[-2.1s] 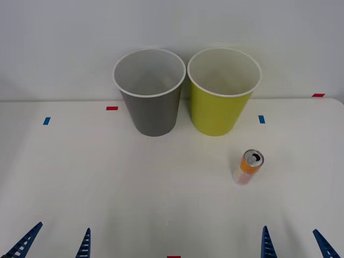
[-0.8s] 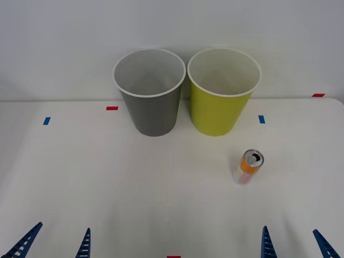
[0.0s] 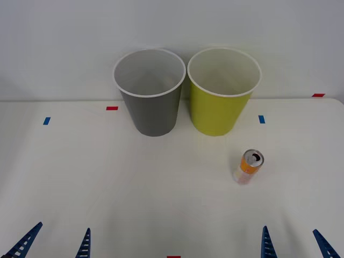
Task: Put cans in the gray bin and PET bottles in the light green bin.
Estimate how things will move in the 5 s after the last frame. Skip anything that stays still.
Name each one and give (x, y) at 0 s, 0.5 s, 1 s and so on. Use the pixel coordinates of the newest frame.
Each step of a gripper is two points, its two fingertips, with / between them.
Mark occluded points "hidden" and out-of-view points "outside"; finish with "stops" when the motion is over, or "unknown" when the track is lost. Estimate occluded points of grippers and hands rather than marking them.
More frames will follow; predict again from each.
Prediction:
orange and white can: (248, 167) (248, 167) (248, 167) (248, 167) (248, 167) (248, 167) (248, 167) (248, 167) (249, 166) (251, 166) (249, 155)
robot's right gripper: (267, 229)/(314, 231) (267, 229)/(314, 231) (265, 232)/(309, 234) (260, 226)/(306, 226) (245, 207)/(287, 203) (238, 187)/(277, 182) (235, 171)/(272, 167) (232, 158)/(267, 154) (242, 155)/(256, 154) (249, 154)/(249, 154) (246, 141)/(246, 141)

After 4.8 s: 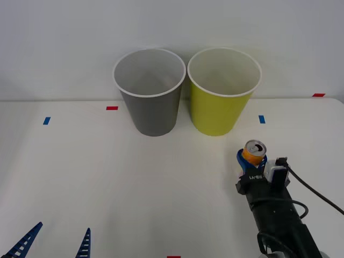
orange and white can: (251, 161) (247, 146) (236, 121) (212, 87) (172, 45) (148, 33) (140, 30) (139, 35) hidden hidden (157, 105)
robot's right gripper: (247, 148)/(247, 148) (245, 132)/(246, 132) (232, 111)/(233, 111) (206, 72)/(207, 72) (165, 31)/(165, 31) (138, 16)/(139, 16) (131, 15)/(132, 15) (118, 16)/(140, 11) (120, 10)/(162, 2) (179, 35)/(221, 31) (225, 74)/(267, 72)

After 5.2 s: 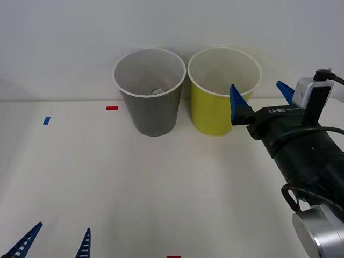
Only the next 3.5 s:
robot's right gripper: (234, 85)/(276, 82) (244, 93)/(287, 92) (262, 117)/(302, 118) (283, 159)/(326, 162) (285, 200)/(331, 203) (288, 215)/(335, 218) stops

